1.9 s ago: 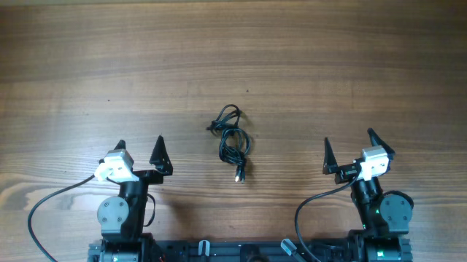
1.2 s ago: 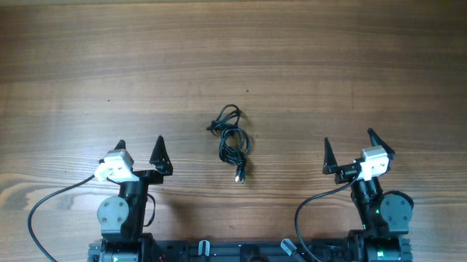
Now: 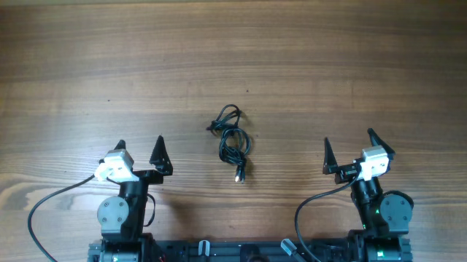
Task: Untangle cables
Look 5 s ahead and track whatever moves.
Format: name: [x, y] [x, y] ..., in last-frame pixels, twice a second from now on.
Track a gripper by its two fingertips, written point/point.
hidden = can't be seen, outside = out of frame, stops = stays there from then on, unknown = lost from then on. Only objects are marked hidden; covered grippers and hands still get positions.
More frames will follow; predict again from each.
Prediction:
tangled black cables: [231, 140] [231, 140] [231, 140] [231, 140] [231, 140] [231, 140] [231, 140] [231, 140] [231, 140] [231, 140] [231, 113]
robot's left gripper: [122, 141]/[158, 137] [122, 141]/[158, 137] [122, 141]/[158, 137] [122, 141]/[158, 137] [126, 141]/[161, 138] [126, 134]/[163, 133] [144, 103]/[178, 98] [170, 100]/[196, 95] [204, 131]/[221, 131] [208, 122]/[226, 126] [223, 116]/[223, 116]
robot's right gripper: [326, 139]/[367, 130] [326, 139]/[367, 130] [326, 139]/[367, 130] [325, 140]/[365, 129] [318, 144]/[357, 129] [314, 140]/[351, 119] [310, 110]/[342, 91] [304, 96]/[332, 87] [301, 94]/[326, 90] stops

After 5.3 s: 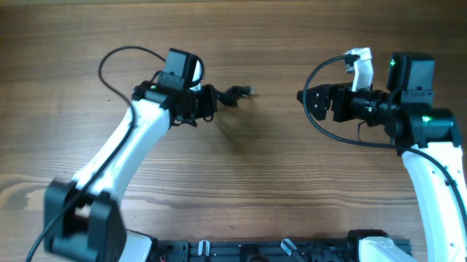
tangled black cables: [230, 95] [226, 104] [226, 113] [230, 119] [232, 114] [242, 99] [256, 89] [261, 98] [246, 112] [242, 95] [250, 87]
robot's left gripper: [213, 105]/[213, 105] [222, 102]/[222, 102] [224, 89]/[224, 89] [225, 90]/[225, 90] [224, 90]/[224, 90] [211, 99]/[211, 99] [210, 100]/[210, 100] [209, 101]/[209, 101] [212, 102]/[212, 102] [212, 96]/[213, 95] [207, 99]/[208, 99]
robot's right gripper: [298, 95]/[324, 92] [281, 95]/[304, 92] [268, 93]/[285, 91] [233, 99]/[242, 102] [230, 103]/[230, 103] [256, 75]/[256, 75] [291, 47]/[291, 48] [282, 68]/[282, 68] [242, 83]/[242, 83] [232, 73]/[232, 73] [283, 16]/[283, 16]

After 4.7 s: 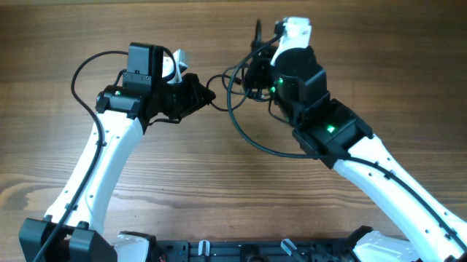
tangled black cables: [248, 82] [251, 90] [253, 96] [243, 107] [242, 109] [247, 103] [249, 101] [248, 103] [251, 114] [239, 112] [231, 109]
robot's left gripper: [212, 96]/[213, 95] [206, 99]/[206, 99] [229, 87]/[230, 87] [233, 88]/[242, 85] [233, 92]/[242, 90] [246, 93]/[254, 95] [244, 92]/[252, 94] [237, 88]/[247, 90] [256, 89]/[256, 89] [242, 83]/[243, 83] [228, 75]/[229, 75]
robot's right gripper: [257, 39]/[257, 39] [274, 43]/[275, 43] [246, 69]/[247, 69] [235, 73]/[236, 73] [242, 67]/[242, 67] [245, 64]/[246, 65] [241, 65]/[241, 65] [246, 68]/[246, 68] [241, 68]/[242, 68] [259, 67]/[271, 74] [247, 88]/[256, 89]

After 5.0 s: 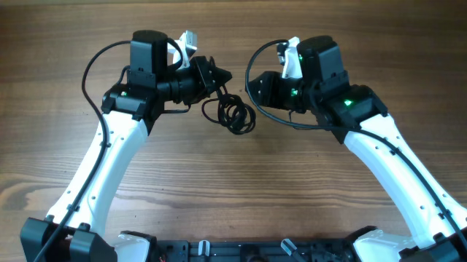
tangled black cables: [231, 109] [229, 111] [237, 100] [247, 92] [234, 114] [248, 118] [250, 122] [249, 123] [246, 121] [258, 105] [254, 103]
robot's left gripper: [228, 75]/[229, 75] [232, 78]/[232, 78] [221, 87]/[221, 87] [222, 93]/[222, 93] [213, 107]/[213, 107] [236, 102]/[236, 102] [241, 105]/[241, 105] [241, 105]/[241, 105] [241, 105]/[241, 105] [236, 101]/[236, 101] [234, 99]/[234, 99]
robot's right gripper: [247, 88]/[256, 89] [232, 105]/[235, 104] [254, 76]/[254, 76] [263, 53]/[263, 53] [282, 55]/[282, 55] [246, 84]/[250, 83] [245, 101]/[249, 99] [244, 110]/[249, 104] [244, 111]/[245, 109] [264, 75]/[264, 75] [296, 41]/[296, 41]

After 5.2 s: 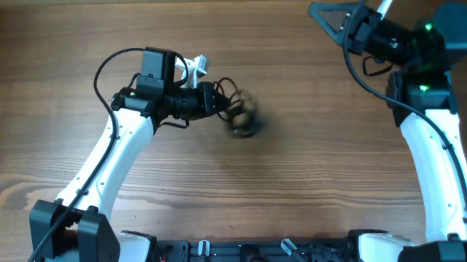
tangled black cables: [241, 112] [234, 118] [241, 122] [239, 120] [246, 97] [259, 86] [257, 101] [250, 92] [256, 98] [252, 95] [250, 122]
robot's right gripper: [308, 13]/[308, 13] [272, 65]/[281, 65] [249, 101]/[257, 95] [237, 106]/[238, 104] [260, 69]/[261, 69] [266, 50]/[266, 50] [234, 83]/[234, 83] [246, 46]/[246, 46] [233, 52]/[233, 52] [249, 53]/[249, 53] [233, 93]/[234, 93]

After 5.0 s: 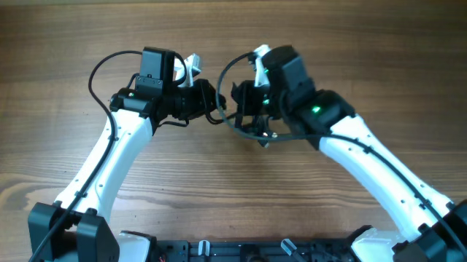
tangled black cables: [250, 122] [239, 117] [235, 117] [232, 117] [227, 115] [222, 116] [220, 118] [225, 119] [236, 113] stops
robot's left gripper: [222, 100]/[223, 100] [225, 102]/[231, 99] [228, 102]/[233, 99] [229, 101]/[235, 100] [234, 103]/[234, 103] [229, 101]/[229, 101] [218, 95]/[218, 95] [223, 96]/[223, 96] [202, 98]/[202, 98] [206, 114]/[225, 102] [200, 107]/[212, 103]
robot's right gripper: [233, 93]/[234, 93] [231, 88]/[232, 88] [229, 88]/[229, 88] [224, 85]/[225, 85] [217, 86]/[230, 90] [227, 94]/[248, 101] [226, 105]/[240, 106] [225, 108]/[227, 108] [246, 105]/[247, 105] [235, 103]/[236, 103] [238, 105]/[238, 105]

